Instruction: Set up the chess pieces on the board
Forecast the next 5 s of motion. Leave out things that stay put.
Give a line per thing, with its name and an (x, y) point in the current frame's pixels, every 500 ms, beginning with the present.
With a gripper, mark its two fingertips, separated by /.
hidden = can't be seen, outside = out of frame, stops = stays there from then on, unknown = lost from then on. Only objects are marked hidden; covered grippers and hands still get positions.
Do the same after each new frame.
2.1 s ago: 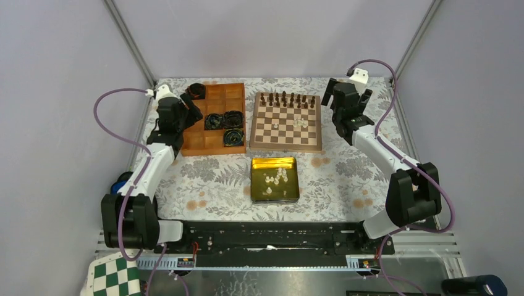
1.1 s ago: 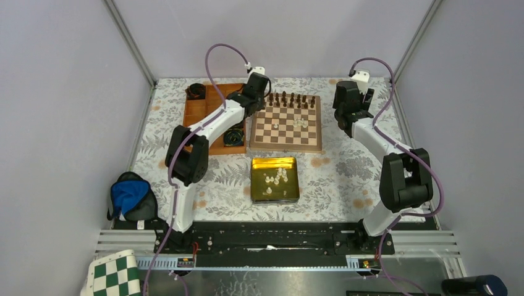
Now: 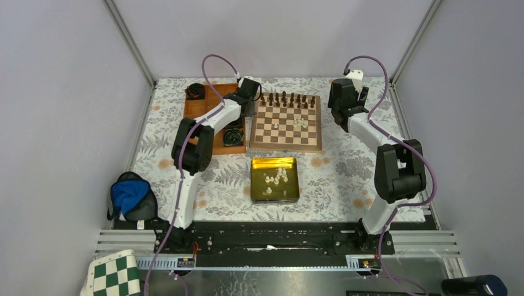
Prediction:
orange wooden compartment tray: (214, 119) (201, 120) (185, 120) (174, 120) (171, 121) stops
robot's left gripper: (245, 112)/(245, 112) (234, 121)/(234, 121) (220, 121)/(220, 121) (208, 122)/(208, 122) (203, 120)/(203, 120) (201, 121)/(201, 121) (228, 114)/(232, 113) (241, 116)/(243, 116) (247, 120)/(248, 119) (251, 122)/(251, 121) (249, 125)/(249, 125)
robot's right gripper: (339, 99)/(358, 104) (337, 99)/(356, 104) (335, 100)/(355, 104) (334, 100)/(354, 104) (334, 100)/(354, 104) (334, 101)/(354, 105) (335, 105)/(350, 109) (336, 116)/(339, 117) (329, 117)/(330, 117) (322, 120)/(323, 121) (320, 120)/(321, 120)

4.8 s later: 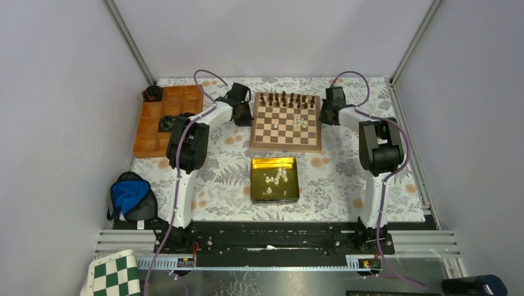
wooden chessboard: (286, 122) (281, 122) (276, 122) (273, 123) stops
white chess piece: (305, 123) (300, 123) (295, 123) (292, 123) stops
white chess piece: (299, 122) (294, 121) (288, 121) (285, 122) stops
white pawn: (302, 120) (297, 120) (291, 120) (288, 120) (286, 120) (285, 120) (285, 120) (285, 120) hidden hidden hidden
white pawn: (296, 121) (290, 120) (285, 121) (282, 121) stops
robot's left gripper: (250, 124)/(250, 124) (247, 127)/(247, 127) (239, 130)/(239, 130) (236, 134)/(236, 134) (234, 136)/(234, 136) (229, 137)/(231, 136) (205, 132)/(223, 122) (206, 130)/(225, 120) (209, 127)/(228, 118) (208, 122)/(228, 113) (209, 122)/(228, 113)
robot's right gripper: (321, 120)/(322, 121) (317, 118)/(317, 118) (309, 118)/(310, 119) (306, 119)/(307, 119) (304, 120)/(307, 120) (304, 121)/(312, 122) (303, 109)/(314, 109) (292, 112)/(303, 112) (282, 120)/(292, 119) stops

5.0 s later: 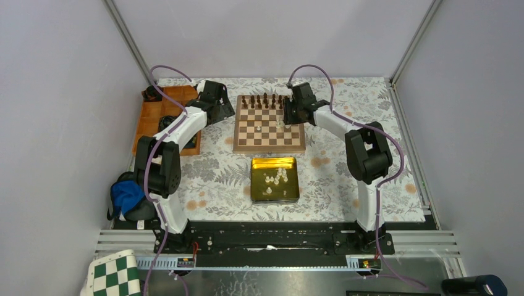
white chess piece: (288, 124) (288, 124) (289, 124) (290, 126) (293, 132) (296, 139) stops
robot's right gripper: (284, 121)/(291, 120) (284, 122)/(291, 121) (285, 124)/(290, 123) (288, 123)/(290, 123) (293, 127)/(295, 126) (295, 138)/(298, 137) (294, 139)/(297, 139) (292, 139)/(298, 139) (286, 125)/(293, 124) (279, 118)/(287, 116) (279, 119)/(285, 118)

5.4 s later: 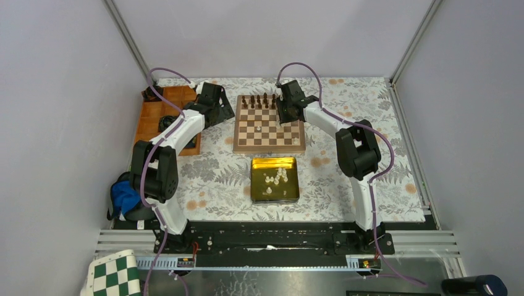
white chess piece: (282, 123) (282, 123) (283, 124) (286, 127) (288, 133) (288, 139) stops
robot's right gripper: (280, 120)/(285, 119) (281, 120)/(284, 119) (282, 123)/(285, 122) (284, 123)/(285, 123) (289, 131)/(290, 131) (287, 138)/(288, 137) (287, 138)/(289, 138) (288, 140)/(289, 139) (286, 141)/(291, 139) (282, 130)/(289, 127) (284, 111)/(295, 108)

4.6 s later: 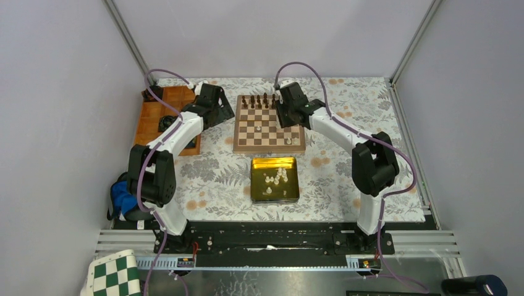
white pawn: hidden (285, 120) (285, 120) (285, 120) (285, 120) (285, 120) (285, 120) (291, 125) (295, 132) stops
robot's right gripper: (281, 122)/(289, 120) (284, 114)/(295, 111) (284, 116)/(291, 114) (284, 117)/(290, 115) (284, 120)/(289, 118) (285, 118)/(286, 118) (286, 118)/(287, 118) (292, 122)/(293, 122) (295, 130)/(296, 130) stops

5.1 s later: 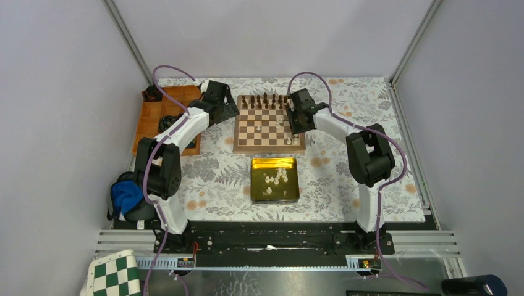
white pawn: (278, 121) (278, 121) (278, 121) (278, 121) (278, 121) (278, 121) (278, 121) (281, 122) (286, 126) (288, 132) (288, 135)
robot's right gripper: (293, 132)/(299, 131) (287, 114)/(293, 113) (283, 118)/(289, 117) (281, 118)/(287, 116) (281, 121)/(286, 120) (278, 119)/(283, 118) (279, 120)/(281, 119) (282, 120)/(282, 120) (287, 122)/(288, 122) (288, 134)/(288, 134) (288, 134)/(288, 134)

